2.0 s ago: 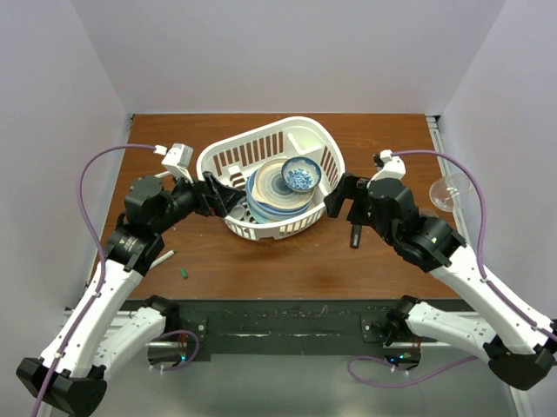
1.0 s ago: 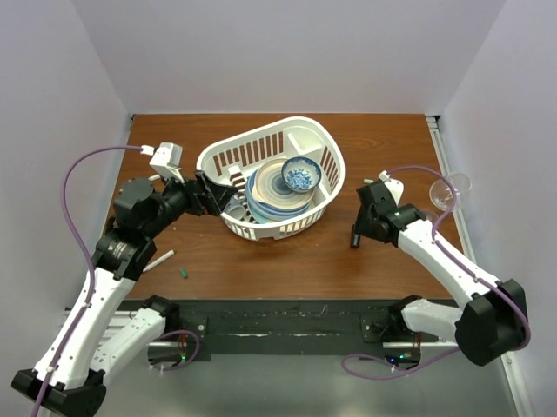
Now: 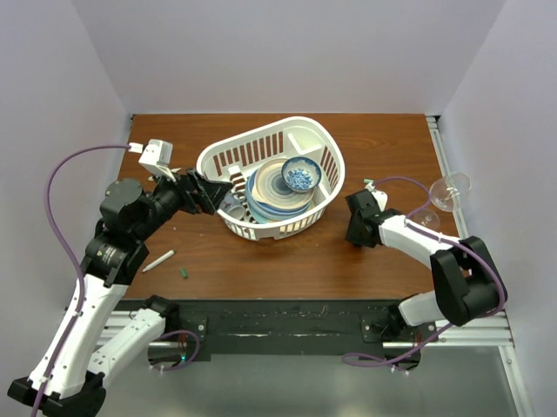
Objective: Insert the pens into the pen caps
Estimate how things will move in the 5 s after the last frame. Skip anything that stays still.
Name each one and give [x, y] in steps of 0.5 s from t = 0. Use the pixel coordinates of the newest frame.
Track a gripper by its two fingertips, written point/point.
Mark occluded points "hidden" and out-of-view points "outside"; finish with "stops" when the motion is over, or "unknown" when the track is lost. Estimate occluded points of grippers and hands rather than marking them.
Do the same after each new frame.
black highlighter with blue tip: [356, 233] hidden [348, 202] [294, 200] [271, 199] [270, 199] [269, 198] [267, 204] [268, 210] [286, 208] [308, 207]
robot's left gripper: [205, 177]/[231, 183] [203, 177]/[229, 182] [233, 176]/[252, 176] [253, 176]/[267, 175] [260, 183]/[270, 181] [269, 188]/[270, 188] [271, 183]/[271, 183] [268, 193]/[268, 194] [270, 197]/[269, 199] [234, 149]/[246, 151] [147, 185]/[154, 163]
robot's right gripper: [352, 238]/[362, 241] [353, 238]/[360, 240] [347, 215]/[354, 216] [291, 216]/[298, 215] [268, 209]/[275, 207] [266, 211]/[274, 209] [272, 214]/[283, 208] [260, 219]/[264, 216] [260, 225]/[261, 223] [277, 220]/[279, 218] [298, 219]/[300, 217]

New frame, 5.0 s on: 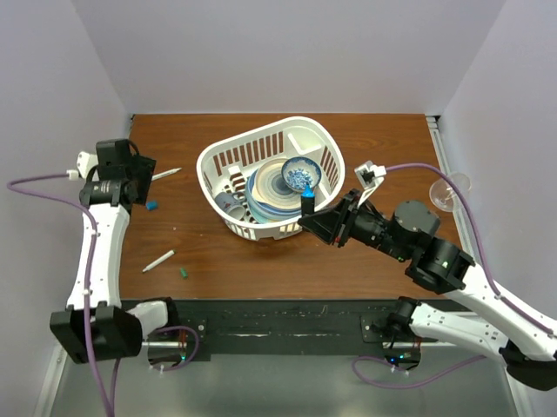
black highlighter with blue tip: [308, 207] [318, 207] [314, 204] [316, 203] [316, 202] [317, 201] [315, 203] [286, 210] [254, 216] [234, 216] [229, 213]
blue highlighter cap: [151, 205] [151, 205] hidden hidden hidden hidden [154, 215] [178, 192] [204, 181] [213, 184] [215, 189]
robot's left gripper: [146, 188]/[152, 165] [150, 205]/[148, 188] [153, 214]/[151, 200] [150, 211]/[148, 196] [151, 212]/[149, 202] [151, 211]/[151, 205] [152, 223]/[153, 217] [169, 183]/[173, 176] [207, 179]/[211, 174] [212, 182]/[217, 178] [213, 187]/[218, 183]
robot's right gripper: [299, 219]/[301, 217] [309, 217]/[311, 215] [306, 215]/[309, 213] [308, 212]/[311, 210] [308, 210]/[311, 208] [308, 209]/[312, 207] [308, 211]/[312, 210] [284, 219]/[287, 218] [249, 233]/[252, 231] [232, 229]/[235, 227] [226, 225]/[229, 223]

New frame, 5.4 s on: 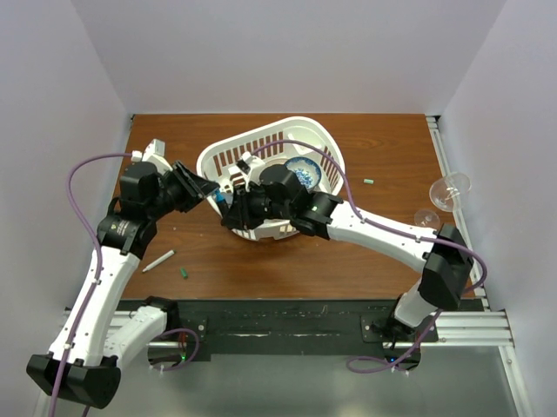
black highlighter with blue tip: [225, 209] [219, 207] [229, 193] [243, 191] [246, 200] [242, 205] [240, 207] [235, 206] [231, 197] [228, 188] [236, 164]
blue highlighter cap: [217, 194] [213, 195] [223, 179] [237, 174] [239, 181] [237, 186] [236, 189] [226, 189] [222, 183] [217, 177] [228, 151]
robot's left gripper: [212, 189]/[217, 185] [209, 190]/[214, 187] [213, 195]/[226, 190] [218, 177]/[230, 182] [230, 169]/[236, 183] [236, 170]/[238, 182] [239, 182]/[239, 182] [231, 187]/[231, 188] [228, 180]/[228, 181] [223, 174]/[223, 174] [230, 152]/[232, 153]
robot's right gripper: [223, 222]/[226, 221] [217, 216]/[221, 214] [221, 203]/[224, 201] [241, 200]/[244, 198] [242, 215]/[243, 212] [238, 219]/[239, 216] [236, 220]/[237, 218] [235, 218]/[235, 216] [235, 207]/[236, 205] [230, 194]/[231, 192] [233, 178]/[234, 177]

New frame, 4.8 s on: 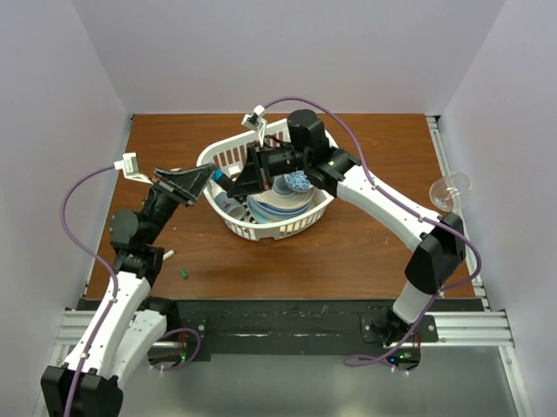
black highlighter with blue tip: [226, 183] [264, 159] [327, 186] [356, 224] [355, 238] [350, 237] [345, 238] stops
blue highlighter cap: [215, 173] [258, 144] [324, 171] hidden hidden [345, 223] [339, 225] stops
robot's left gripper: [219, 169]/[220, 169] [244, 140]/[254, 148] [229, 165]/[249, 166] [200, 187]/[226, 181] [170, 231]/[189, 212] [157, 225]/[173, 204] [143, 163]/[159, 149] [148, 164]/[164, 154] [152, 176]/[167, 167] [158, 184]/[171, 178] [162, 187]/[171, 184]
robot's right gripper: [228, 190]/[228, 189] [258, 168]/[259, 166] [335, 191]/[339, 190] [358, 236]/[362, 236] [355, 242]/[358, 243] [345, 239]/[353, 240] [346, 224]/[361, 225] [346, 209]/[361, 210] stops

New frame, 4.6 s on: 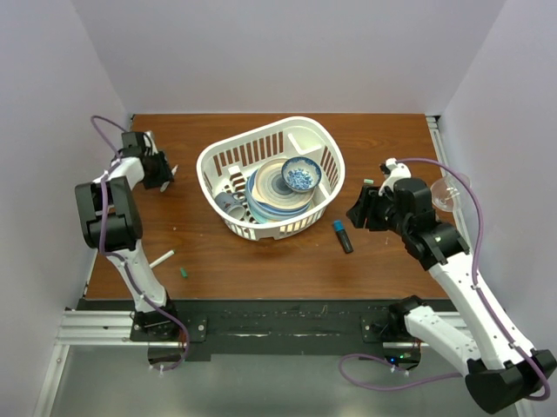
slim white pen: [169, 178] [167, 177] [166, 182] [166, 188] [189, 156] [229, 180] [234, 184] [237, 187] [237, 187] [234, 187] [222, 190]
robot's left gripper: [161, 184]/[173, 180] [162, 186]/[170, 185] [168, 188]/[168, 188] [163, 197]/[163, 197] [192, 168]/[192, 168] [229, 193]/[229, 193] [236, 196]/[236, 196] [237, 192]/[239, 194] [239, 195]/[240, 195] [238, 195]/[238, 195] [221, 196]/[222, 196]
robot's right gripper: [348, 212]/[364, 212] [349, 212]/[364, 211] [348, 211]/[363, 211] [340, 196]/[354, 195] [289, 164]/[302, 163] [238, 174]/[252, 171] [233, 173]/[234, 173] [232, 181]/[233, 181] [231, 179]/[232, 179] [232, 185]/[245, 182] [311, 143]/[327, 144]

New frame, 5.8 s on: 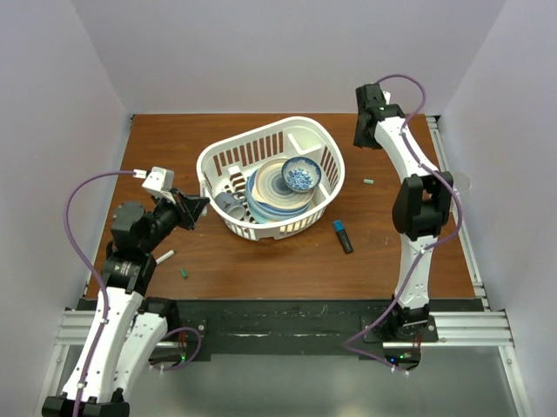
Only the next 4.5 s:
slim white pen: [204, 195] [203, 195] [202, 195] [201, 195] [201, 195] [201, 195] [202, 195] [220, 197] [249, 199] [275, 205]
pale green pen cap: [368, 182] [368, 182] [368, 182] [370, 184] [372, 185] [372, 185] [370, 187] [369, 200] [370, 206] [370, 195]
robot's left gripper: [206, 197]/[206, 197] [205, 198]/[206, 198] [205, 198]/[205, 198] [204, 198]/[204, 198] [204, 198]/[204, 198] [204, 198]/[204, 198] [205, 198]/[205, 198] [210, 188]/[210, 188] [255, 208]/[255, 208] [281, 210]/[281, 210]
robot's right gripper: [363, 146]/[373, 147] [366, 161]/[373, 161] [367, 175]/[373, 175] [369, 181]/[374, 181] [369, 185]/[376, 185] [369, 184]/[376, 184] [369, 186]/[371, 186] [368, 200]/[371, 200] [370, 207]/[372, 208] [369, 186]/[371, 187]

